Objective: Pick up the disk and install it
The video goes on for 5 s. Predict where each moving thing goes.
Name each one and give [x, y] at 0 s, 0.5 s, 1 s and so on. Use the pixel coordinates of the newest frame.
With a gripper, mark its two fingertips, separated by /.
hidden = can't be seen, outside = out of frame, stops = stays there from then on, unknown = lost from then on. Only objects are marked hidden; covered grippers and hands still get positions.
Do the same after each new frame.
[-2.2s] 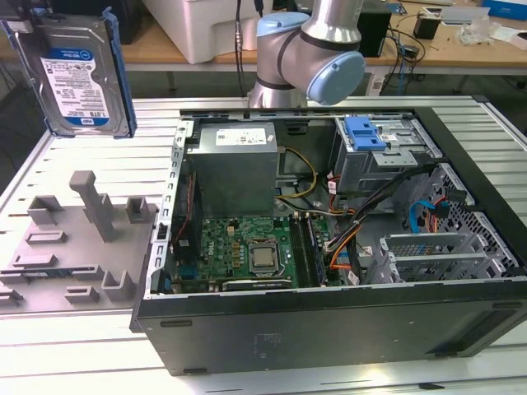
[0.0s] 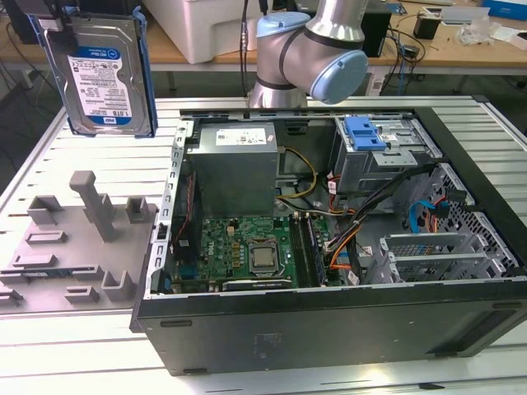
hard drive in blue caddy: [98, 75] [100, 75] [102, 75] [107, 75] [115, 75] [127, 75] [135, 75] [144, 75] [153, 75] [162, 76] [167, 80]
gripper: [75, 48]/[67, 57] [75, 48]/[67, 57] [79, 48]/[71, 57] [84, 48]/[76, 57] [90, 48]/[83, 57] [105, 48]/[99, 57] [113, 48]/[107, 57] [121, 49]/[115, 57] [130, 49]/[126, 58] [141, 50]/[137, 59] [151, 54]/[147, 63]

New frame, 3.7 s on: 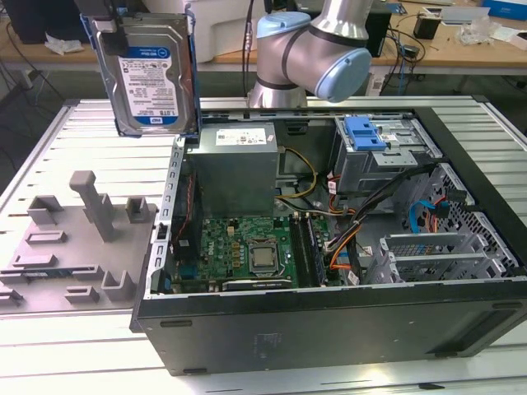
hard drive in blue caddy: [148, 75] [157, 76] [166, 77] [168, 82] [171, 88] [174, 93] [177, 99] [177, 105] [176, 112] [175, 119] [175, 119]
gripper: [125, 49]/[119, 57] [135, 49]/[131, 58] [145, 51]/[141, 59] [152, 56]/[149, 65] [155, 61]/[151, 71] [155, 68]/[152, 78] [154, 73]/[151, 84] [152, 79]/[149, 90] [151, 84]/[147, 97] [150, 91]/[146, 104] [150, 91]/[146, 104]

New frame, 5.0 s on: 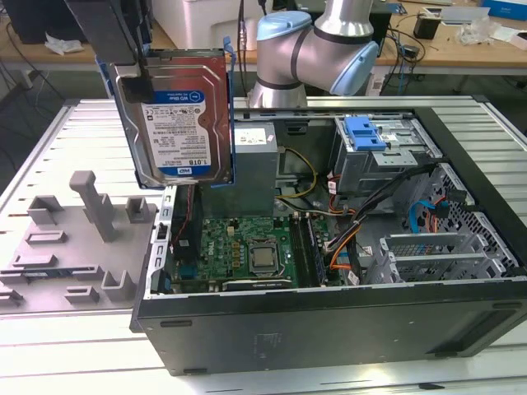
hard drive in blue caddy: [175, 119] [175, 119] [189, 121] [201, 123] [213, 129] [223, 139] [235, 147] [261, 151] [292, 154] [320, 157] [340, 159]
gripper: [150, 91]/[146, 104] [150, 91]/[146, 104] [163, 92]/[160, 105] [176, 95]/[174, 108] [186, 101]/[184, 115] [191, 109]/[189, 124] [206, 116]/[206, 132] [233, 119]/[234, 136] [265, 121]/[269, 137] [294, 123]/[300, 140] [322, 126]/[330, 143]

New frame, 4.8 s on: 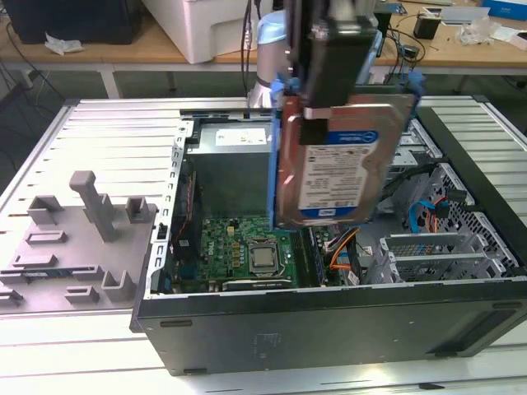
hard drive in blue caddy: [336, 159] [346, 159] [356, 160] [366, 161] [376, 161] [380, 161] [380, 161] [380, 161] [380, 161] [385, 161] [392, 161]
gripper: [310, 125]/[317, 142] [347, 127]/[357, 144] [350, 127]/[360, 144] [350, 127]/[360, 144] [350, 127]/[360, 144] [351, 127]/[360, 144] [351, 127]/[360, 144] [351, 127]/[361, 144] [351, 127]/[361, 144] [351, 127]/[361, 144] [358, 127]/[369, 144]

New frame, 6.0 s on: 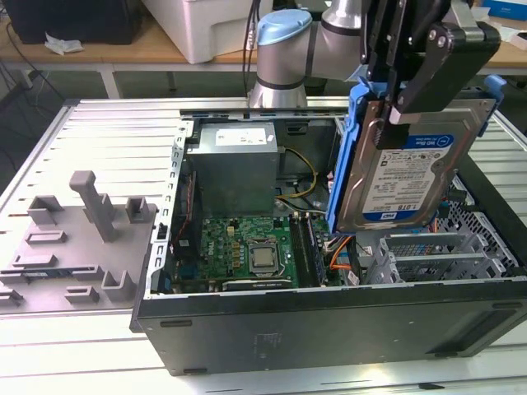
hard drive in blue caddy: [405, 161] [419, 162] [432, 163] [446, 164] [455, 165] [463, 167] [471, 169] [477, 170] [480, 172] stops
gripper: [379, 127]/[391, 144] [391, 127]/[404, 144] [405, 127]/[419, 144] [419, 127]/[434, 145] [426, 129]/[441, 147] [437, 130]/[453, 147] [444, 131]/[461, 149] [450, 132]/[467, 150] stops

